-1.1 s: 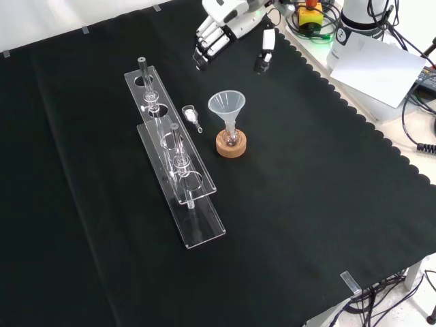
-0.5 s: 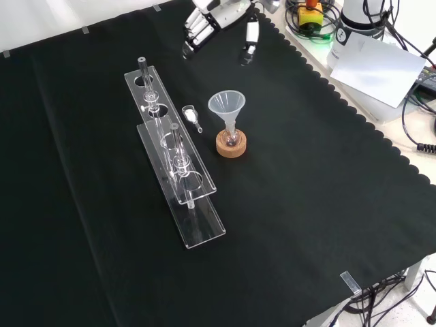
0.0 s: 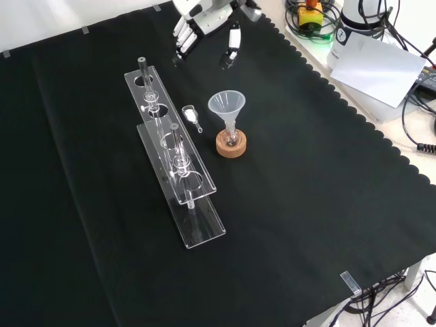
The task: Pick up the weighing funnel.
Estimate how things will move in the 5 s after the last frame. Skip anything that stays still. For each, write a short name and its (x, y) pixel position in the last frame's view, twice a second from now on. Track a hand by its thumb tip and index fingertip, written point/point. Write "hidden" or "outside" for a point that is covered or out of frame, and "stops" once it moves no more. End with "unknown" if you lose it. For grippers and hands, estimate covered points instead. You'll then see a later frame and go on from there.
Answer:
white robot hand: (224, 66)/(176, 63) (215, 70)/(170, 68) (211, 85)/(170, 83) (209, 99)/(171, 99) (212, 106)/(173, 105) (211, 109)/(173, 108) (209, 112)/(173, 111) (207, 114)/(172, 113) (206, 116)/(171, 114) stops

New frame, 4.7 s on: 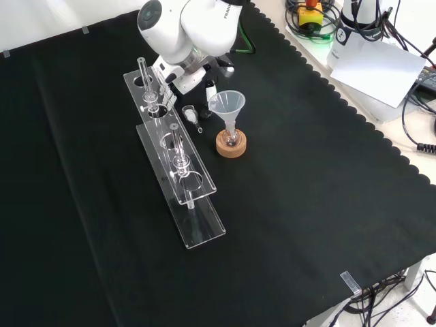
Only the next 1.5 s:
white robot hand: (204, 117)/(170, 116) (202, 115)/(175, 114) (202, 113)/(179, 112) (204, 108)/(181, 107)

